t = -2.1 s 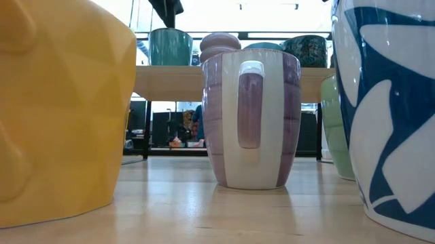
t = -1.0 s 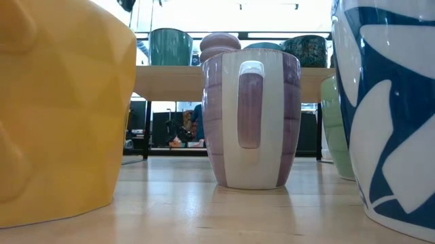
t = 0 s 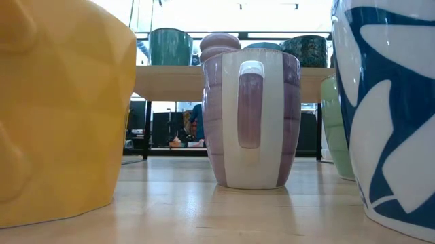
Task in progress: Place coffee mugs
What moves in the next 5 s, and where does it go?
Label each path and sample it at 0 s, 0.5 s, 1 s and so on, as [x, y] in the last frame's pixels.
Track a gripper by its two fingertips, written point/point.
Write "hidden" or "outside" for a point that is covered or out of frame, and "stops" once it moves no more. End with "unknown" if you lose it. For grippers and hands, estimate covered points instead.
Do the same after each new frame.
purple and white mug: [251, 118] [251, 118] [251, 118] [251, 118] [251, 118] [251, 118] [251, 118] [251, 119] [250, 120] [268, 118] [259, 96]
right gripper: outside outside outside outside [242, 33]/[248, 35] [242, 37]/[253, 44] [241, 41]/[258, 53] [251, 57]/[261, 63] [269, 82]/[264, 73] [280, 84]/[274, 75] [283, 79]/[276, 69]

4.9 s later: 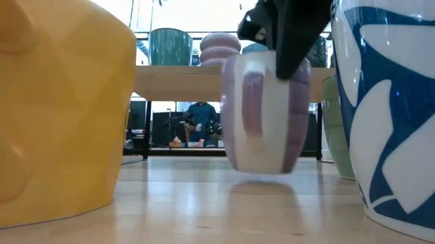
purple and white mug: [265, 112] [237, 31] [251, 11] [259, 2] [288, 18] [306, 31] [314, 39] [316, 41] stops
right gripper: [283, 79]/[276, 69] outside outside outside [323, 9]/[318, 4] [326, 14]/[321, 9] [332, 22]/[325, 19] [332, 25]/[322, 21] [334, 25]/[318, 22] [336, 18]/[317, 16] [335, 9]/[317, 9]

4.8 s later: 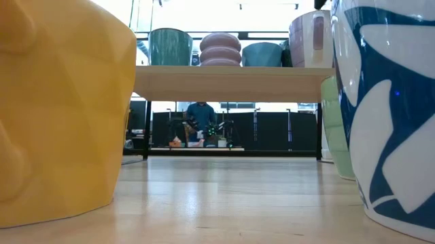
right gripper: [335, 9]/[317, 9] outside outside outside [322, 28]/[313, 31] [313, 17]/[306, 20] [305, 7]/[299, 9] outside outside outside outside

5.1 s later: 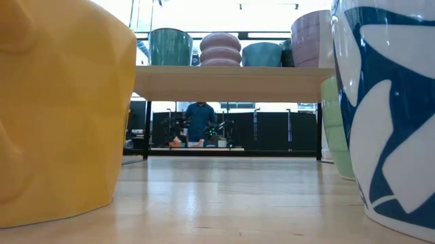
light green and white mug: [361, 125] [361, 125] [361, 125] [361, 125] [361, 125] [363, 125] [364, 125] [357, 109] [335, 72] [295, 12] [259, 0]
right gripper: outside outside outside outside outside [372, 97]/[359, 94] [369, 98]/[361, 94] [359, 82]/[352, 78] [347, 38]/[340, 34] outside outside

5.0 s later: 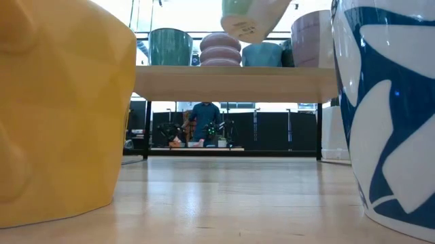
light green and white mug: [259, 0] [259, 17] [264, 27] [269, 37] [269, 40] [268, 40] [268, 40] [268, 40] [268, 40] [267, 40] [263, 38]
right gripper: outside outside outside [275, 26]/[271, 22] [274, 26]/[270, 22] [275, 15]/[269, 15] [283, 7]/[279, 7] [300, 10]/[297, 11] [305, 24]/[302, 23] [303, 29]/[299, 28] [299, 28]/[295, 27]

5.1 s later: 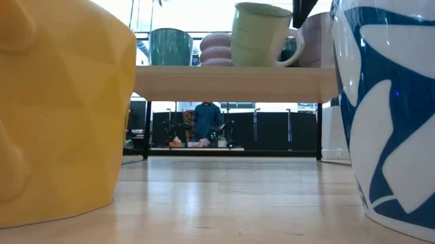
light green and white mug: [262, 37] [239, 43] [242, 44] [243, 45] [242, 44] [242, 44] [241, 43] [241, 43] [241, 43] [239, 43] [237, 43]
right gripper: [298, 28]/[294, 26] [277, 40]/[274, 37] [277, 39]/[274, 36] [279, 45]/[275, 41] [281, 38]/[278, 35] [278, 32]/[275, 28] [277, 32]/[275, 28] [281, 25]/[278, 22] [276, 21]/[273, 17] [260, 29]/[257, 22] [254, 32]/[250, 25]

